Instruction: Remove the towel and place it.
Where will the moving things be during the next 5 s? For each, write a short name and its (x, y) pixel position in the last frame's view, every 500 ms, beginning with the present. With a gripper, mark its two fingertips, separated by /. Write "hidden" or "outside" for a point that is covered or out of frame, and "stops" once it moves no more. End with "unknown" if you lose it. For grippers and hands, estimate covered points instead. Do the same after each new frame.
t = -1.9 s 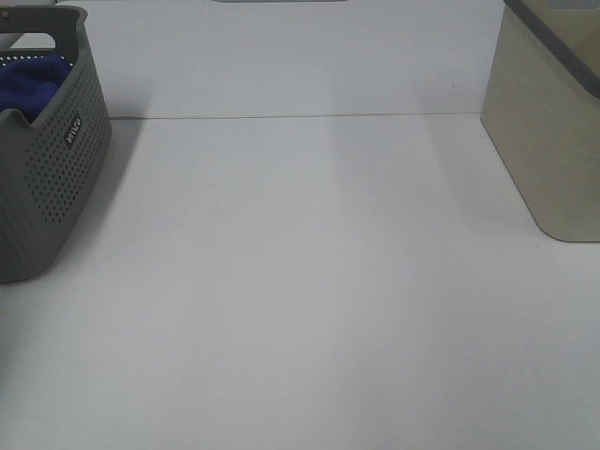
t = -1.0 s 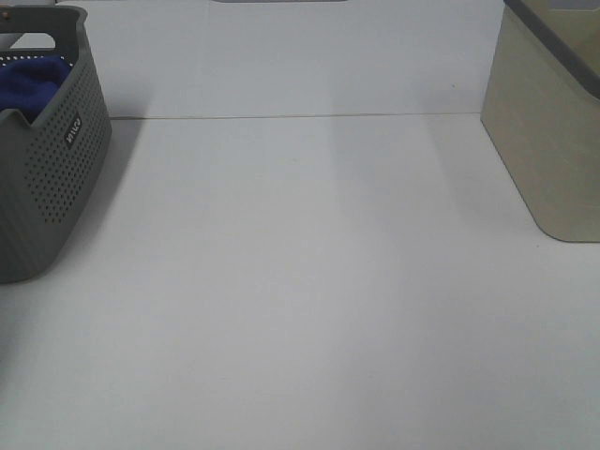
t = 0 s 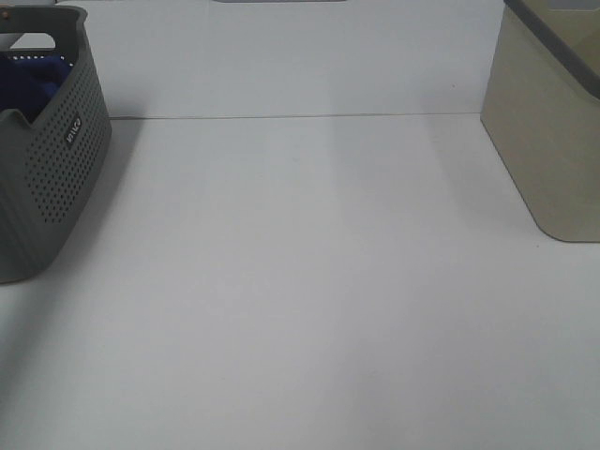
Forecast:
blue towel: (27, 82) (29, 66) (65, 67) (95, 73) (123, 70) (148, 69) (155, 71) (156, 72) (160, 73) (165, 68) (145, 51)
right gripper: outside outside outside (568, 238)/(584, 219) (472, 159)/(487, 130) (365, 90)/(382, 52) (246, 79)/(271, 36) (215, 93)/(246, 61) (232, 84)/(248, 66) (262, 67)/(266, 60) outside

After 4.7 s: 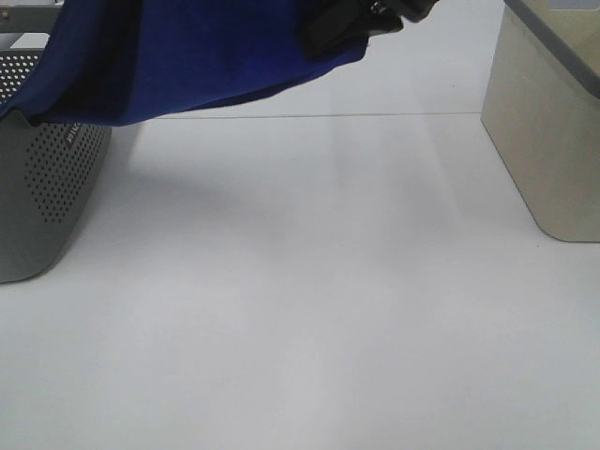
blue towel: (171, 55) (122, 47) (180, 63) (264, 86) (282, 86) (297, 70) (307, 65) (309, 67) (311, 68) (323, 73) (305, 83)

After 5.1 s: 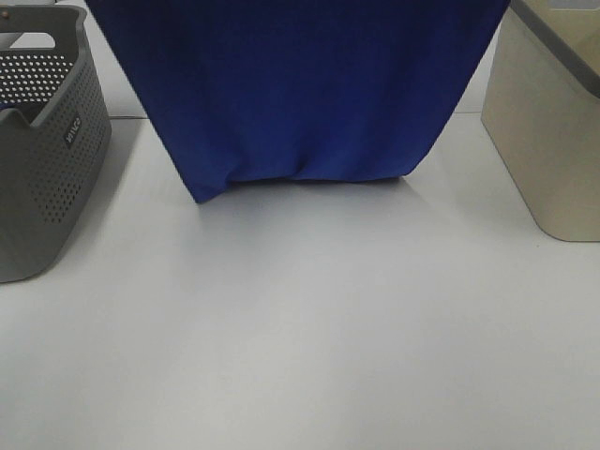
blue towel: (302, 84) (285, 126) (289, 197) (293, 266) (301, 314) (304, 327) stops
left gripper: outside outside outside (21, 287)/(21, 276) (22, 398)/(22, 388) outside outside outside outside outside outside
right gripper: outside (510, 59)/(511, 54) (530, 177)/(530, 168) (551, 294)/(549, 281) (571, 408)/(569, 397) outside outside outside outside outside outside

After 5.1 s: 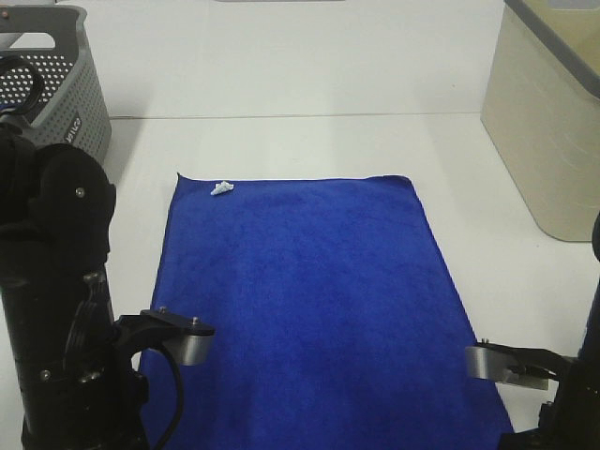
left gripper: outside outside (112, 448)/(163, 448) (125, 222)/(184, 247) (137, 178)/(190, 186) (146, 198)/(196, 206) (152, 205)/(202, 209) (154, 208)/(204, 209) (159, 206)/(206, 208) (180, 204)/(211, 205) (202, 202)/(217, 203)
right gripper: outside outside (510, 442)/(581, 432) (464, 232)/(530, 225) (400, 153)/(454, 146) (405, 177)/(454, 176) (394, 190)/(440, 192) (390, 196)/(435, 198) (389, 196)/(431, 198) (384, 196)/(412, 197) (379, 196)/(392, 196)

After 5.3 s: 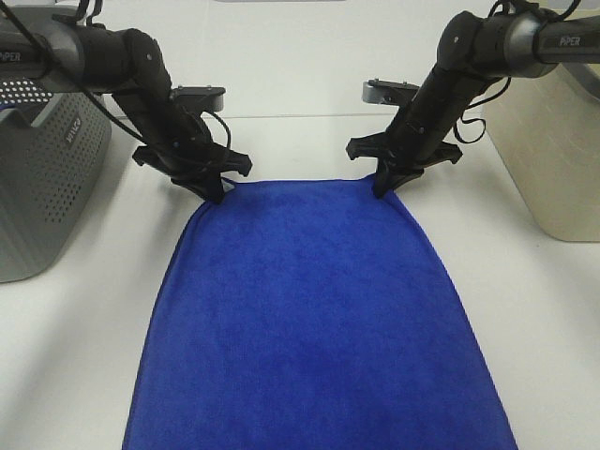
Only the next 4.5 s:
blue towel: (307, 330) (301, 318) (296, 293) (300, 277) (302, 276) (303, 284) (303, 289) (303, 292) stops
left gripper: (214, 201)/(219, 202) (214, 167)/(219, 168) (213, 112)/(219, 112) (212, 92)/(218, 93) (216, 102)/(221, 103) (220, 126)/(226, 126) (222, 138)/(228, 138) (213, 135)/(230, 134) (202, 127)/(227, 125) (194, 107)/(215, 107)
right gripper: (377, 196)/(382, 195) (375, 170)/(380, 169) (378, 115)/(384, 113) (382, 82)/(388, 80) (382, 85)/(387, 83) (378, 103)/(384, 102) (376, 114)/(382, 113) (371, 114)/(382, 113) (369, 97)/(386, 100) (380, 69)/(400, 69)

